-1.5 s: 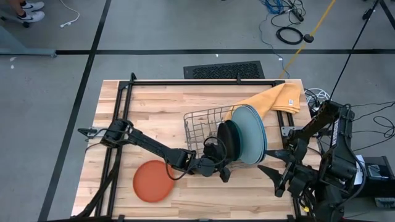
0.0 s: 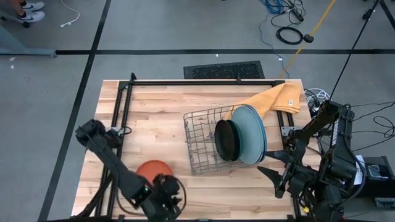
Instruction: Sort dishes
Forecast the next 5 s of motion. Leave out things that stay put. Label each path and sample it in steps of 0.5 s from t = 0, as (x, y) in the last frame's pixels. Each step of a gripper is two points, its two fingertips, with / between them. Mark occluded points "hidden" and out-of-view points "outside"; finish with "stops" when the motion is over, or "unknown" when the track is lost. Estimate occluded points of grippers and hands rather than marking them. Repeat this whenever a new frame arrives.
orange plate: (154, 181) (154, 181) (154, 181) (153, 183) (158, 179) (183, 166) (219, 154) (236, 145) (229, 145) (223, 145) (219, 144)
robot's left gripper: (182, 191)/(184, 197) (163, 205)/(166, 210) (162, 198)/(165, 203) (163, 195)/(166, 200) (167, 197)/(167, 197) (190, 189)/(190, 190) (224, 176)/(224, 176) (246, 170)/(246, 170) (245, 175)/(245, 175) (232, 161)/(232, 161) (226, 162)/(226, 162)

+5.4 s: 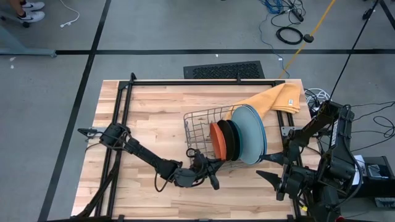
robot's left gripper: (225, 159)/(225, 159) (227, 157)/(227, 157) (218, 156)/(218, 156) (217, 157)/(217, 157) (218, 158)/(218, 159) (220, 163)/(220, 163) (220, 161)/(220, 161) (222, 161)/(222, 161) (222, 156)/(222, 156) (220, 148)/(220, 148) (218, 147)/(218, 147)

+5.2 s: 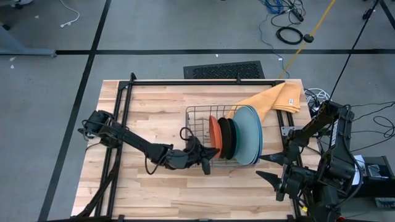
orange plate: (215, 137) (216, 137) (217, 135) (219, 138) (217, 138) (216, 138) (216, 138) (216, 138) (216, 138) (217, 141) (217, 151)
wire dish rack: (221, 136) (221, 136) (221, 136) (222, 138) (222, 138) (222, 138) (222, 138) (222, 138) (222, 138) (222, 140) (223, 148)
black plate: (224, 138) (224, 138) (225, 138) (226, 139) (225, 139) (225, 139) (225, 139) (225, 139) (225, 140) (226, 142) (227, 151)
black plate: (229, 139) (229, 139) (229, 139) (230, 141) (230, 141) (230, 141) (230, 141) (230, 141) (230, 141) (231, 143) (233, 152)
small teal plate: (232, 139) (232, 139) (232, 139) (233, 140) (233, 140) (233, 140) (233, 140) (233, 140) (233, 140) (234, 142) (235, 151)
large pale blue plate: (246, 136) (246, 136) (246, 136) (247, 136) (247, 136) (247, 136) (247, 136) (247, 136) (247, 136) (248, 138) (249, 147)
large blue plate: (249, 135) (249, 135) (249, 135) (251, 136) (251, 136) (251, 136) (251, 136) (251, 136) (251, 136) (252, 138) (253, 146)
robot's left gripper: (220, 149)/(220, 149) (220, 150)/(220, 150) (222, 153)/(222, 153) (224, 154)/(224, 154) (221, 155)/(221, 155) (220, 156)/(220, 156) stops
robot's right gripper: (256, 171)/(259, 157) (256, 171)/(259, 157) (256, 171)/(259, 157) (256, 171)/(259, 157) (256, 171)/(259, 157) (239, 171)/(240, 158) (219, 152)/(219, 152) (212, 137)/(212, 137) (213, 133)/(213, 133) (213, 134)/(213, 134) (213, 136)/(213, 136)

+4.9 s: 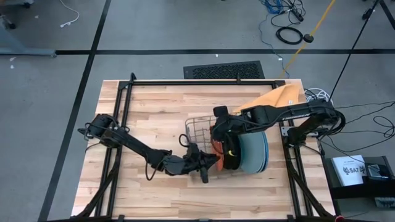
orange plate: (217, 149) (217, 160) (216, 158) (214, 155) (214, 155) (214, 155) (213, 155) (213, 155) (211, 156) (210, 152) (208, 148)
wire dish rack: (223, 146) (223, 160) (221, 157) (220, 154) stops
black plate: (227, 149) (226, 162) (225, 160) (223, 157) stops
black plate: (233, 149) (233, 163) (231, 161) (228, 158) stops
small teal plate: (235, 149) (235, 163) (233, 161) (231, 158) stops
large pale blue plate: (249, 144) (250, 160) (248, 158) (245, 156) stops
large blue plate: (253, 143) (254, 159) (252, 158) (249, 156) stops
yellow-orange towel: (268, 105) (268, 114) stops
robot's left gripper: (219, 157)/(220, 159) (217, 159)/(218, 161) (216, 160)/(217, 161) (213, 155)/(216, 161) (213, 156)/(216, 161) (213, 156)/(217, 163) (214, 157)/(217, 164) (215, 158)/(218, 165) (213, 158)/(216, 165) (207, 154)/(210, 162) (208, 157)/(210, 161)
robot's right gripper: (213, 135)/(213, 135) (211, 138)/(211, 138) (211, 137)/(211, 136) (218, 136)/(215, 126) (225, 151)/(220, 141) (224, 157)/(217, 148) (220, 162)/(212, 154) stops

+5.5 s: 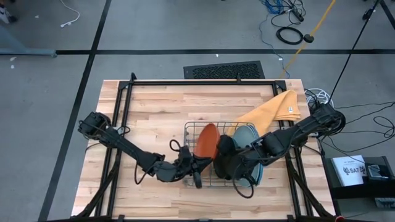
orange plate: (207, 143) (208, 145) (208, 148) (209, 150) (211, 150) (212, 149) (218, 151) stops
robot's left gripper: (213, 159)/(213, 159) (217, 165)/(217, 165) (212, 163)/(212, 163) (212, 163)/(212, 163) (213, 165)/(213, 165) (218, 163)/(218, 163) stops
robot's right gripper: (224, 161)/(217, 153) (235, 168)/(228, 158) (241, 175)/(235, 165) (242, 177)/(236, 167) stops

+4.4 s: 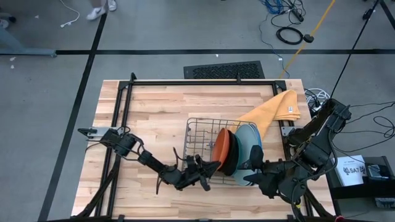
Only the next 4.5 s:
orange plate: (220, 149) (220, 149) (216, 150) (214, 150) (210, 150) (207, 151) (211, 152) stops
black plate: (225, 152) (225, 150) (223, 153) (222, 154) (220, 155) stops
robot's left gripper: (220, 163)/(220, 163) (220, 163)/(220, 164) (219, 163)/(219, 163) (212, 164)/(212, 165) (209, 164)/(209, 164) (212, 165)/(212, 165) stops

